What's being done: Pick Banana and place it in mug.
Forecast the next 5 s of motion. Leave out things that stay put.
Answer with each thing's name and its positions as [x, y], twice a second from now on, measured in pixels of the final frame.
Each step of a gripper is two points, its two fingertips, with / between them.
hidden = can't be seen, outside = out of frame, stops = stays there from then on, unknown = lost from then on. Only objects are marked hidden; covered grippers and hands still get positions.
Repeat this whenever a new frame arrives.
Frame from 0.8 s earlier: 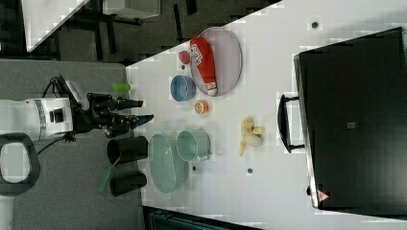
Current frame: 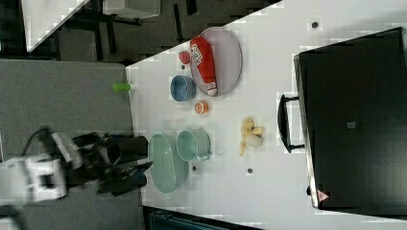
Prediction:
peeled toy banana: [252, 133] [252, 133] [252, 133] [252, 132] [252, 129] [231, 129] [209, 129] [189, 136] [169, 146] [162, 149] [177, 143]
black robot gripper: [139, 144]/[153, 164] [185, 140]/[194, 152] [231, 136]/[236, 140] [252, 136]/[255, 137] [257, 140]/[260, 141] [236, 141]/[239, 142] [214, 143]/[218, 144] [193, 149]/[196, 150] [172, 157]/[176, 159] [165, 160]/[168, 162] [181, 153]/[184, 156]

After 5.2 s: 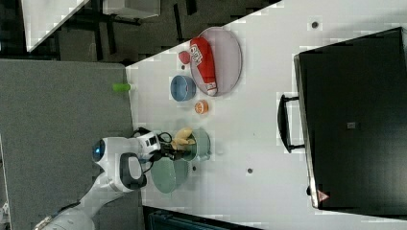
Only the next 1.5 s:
peeled toy banana: [183, 140] [189, 145] [192, 149] [192, 149]
black robot gripper: [188, 151]/[190, 153] [159, 143]/[166, 148] [127, 144]/[136, 159] [106, 151]/[116, 177]

